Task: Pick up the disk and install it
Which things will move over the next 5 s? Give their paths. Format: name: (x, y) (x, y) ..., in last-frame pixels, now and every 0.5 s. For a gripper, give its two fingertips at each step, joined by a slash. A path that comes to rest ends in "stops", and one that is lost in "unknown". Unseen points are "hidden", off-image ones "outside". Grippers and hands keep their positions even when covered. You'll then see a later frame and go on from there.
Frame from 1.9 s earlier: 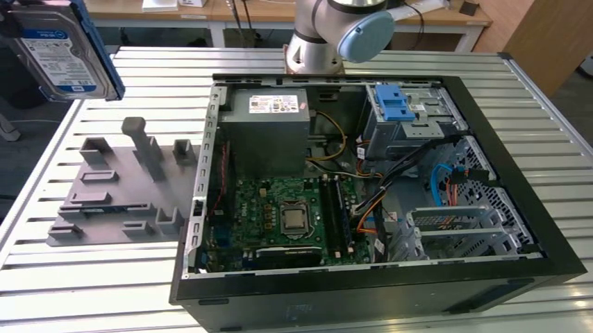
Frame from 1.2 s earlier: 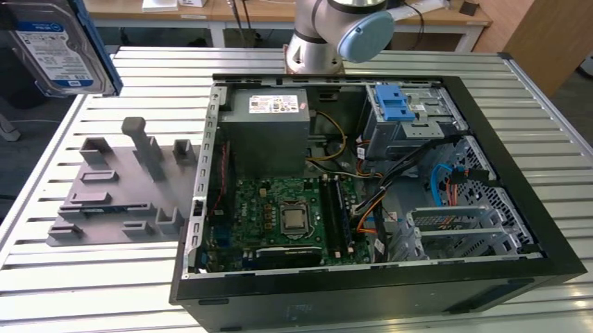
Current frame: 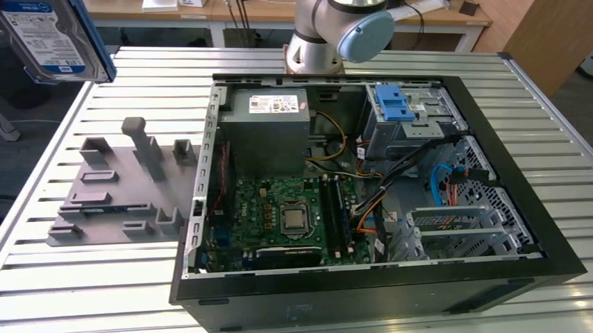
hard disk in blue caddy: (49, 27) (46, 22) (43, 19) (42, 19) (41, 19) (41, 22) (42, 25) (43, 29) (44, 32) (54, 35) (66, 37)
gripper: outside outside outside outside outside outside outside outside outside (8, 4)/outside (20, 7)/(7, 19)

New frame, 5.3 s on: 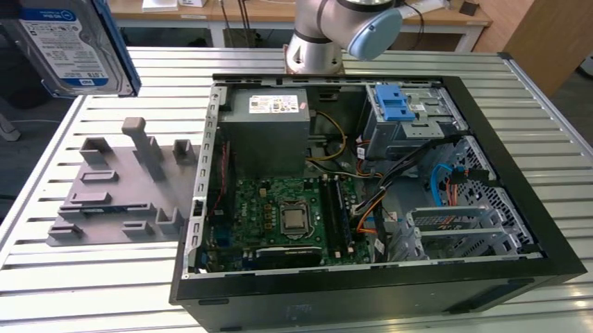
hard disk in blue caddy: (74, 39) (87, 41) (99, 43) (108, 44) (116, 46) (128, 47) (141, 48) (152, 50) (163, 51) (173, 52) (180, 54)
gripper: (28, 8)/(16, 21) (42, 10)/(31, 22) (54, 11)/(43, 24) (63, 13)/(53, 26) (73, 15)/(63, 28) (84, 16)/(75, 29) (96, 17)/(87, 30) (109, 18)/(101, 32) (121, 19)/(113, 33) (131, 21)/(125, 34) (139, 22)/(132, 36)

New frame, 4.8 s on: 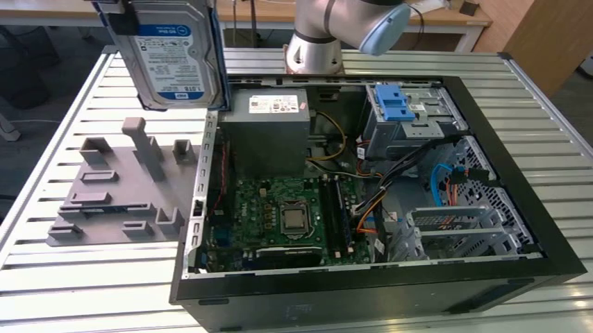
hard disk in blue caddy: (179, 53) (182, 55) (186, 58) (189, 60) (192, 63) (196, 65) (202, 68) (210, 70) (218, 71) (225, 73) (233, 74)
gripper: (137, 22)/(130, 35) (141, 24)/(135, 37) (145, 26)/(139, 40) (148, 29)/(141, 43) (151, 31)/(144, 46) (154, 34)/(148, 49) (161, 36)/(155, 51) (168, 38)/(163, 54) (176, 40)/(171, 56) (184, 42)/(180, 58) (193, 44)/(189, 60)

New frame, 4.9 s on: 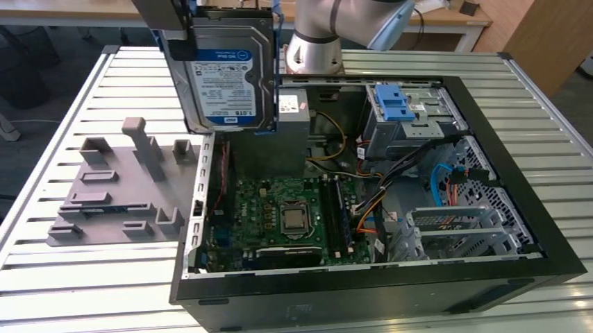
hard disk in blue caddy: (232, 74) (241, 76) (253, 78) (268, 78) (281, 79) (294, 79) (303, 79) (312, 79) (322, 79) (331, 79) (341, 79)
gripper: (191, 44)/(187, 60) (201, 46)/(197, 62) (213, 47)/(210, 63) (228, 48)/(226, 64) (244, 48)/(243, 64) (257, 48)/(257, 64) (267, 48)/(267, 64) (276, 48)/(277, 64) (286, 48)/(287, 64) (296, 48)/(298, 64) (306, 49)/(308, 64)

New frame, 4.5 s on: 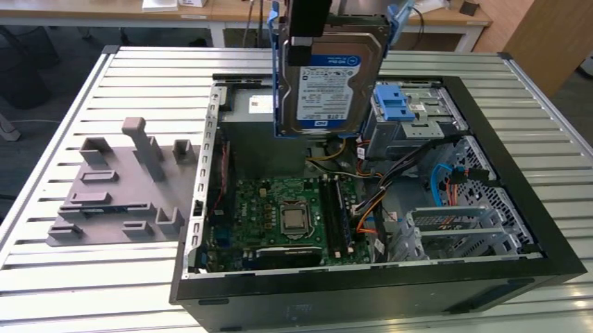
hard disk in blue caddy: (331, 79) (341, 79) (351, 79) (361, 80) (373, 80) (378, 83) (381, 88) (384, 95) (387, 105) (391, 112) (396, 118)
gripper: (296, 48)/(298, 64) (306, 49)/(308, 64) (317, 49)/(319, 64) (327, 49)/(330, 64) (339, 49)/(343, 65) (345, 51)/(349, 66) (346, 56)/(351, 72) (348, 64)/(353, 81) (350, 72)/(355, 90) (352, 81)/(357, 100) (358, 85)/(363, 104)

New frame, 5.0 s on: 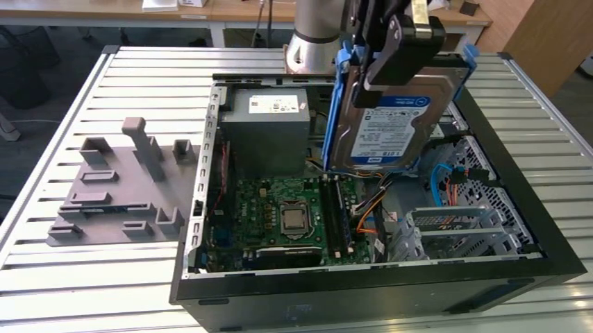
hard disk in blue caddy: (396, 118) (401, 124) (406, 129) (411, 134) (416, 139) (421, 144) (426, 149) (431, 153) (435, 157) (440, 160) (446, 162)
gripper: (358, 85)/(363, 104) (368, 87)/(373, 106) (372, 92)/(378, 111) (374, 99)/(380, 119) (378, 105)/(384, 126) (386, 109)/(392, 130) (389, 117)/(396, 138) (393, 122)/(400, 144) (398, 124)/(405, 146) (402, 126)/(410, 148) (408, 129)/(416, 151)

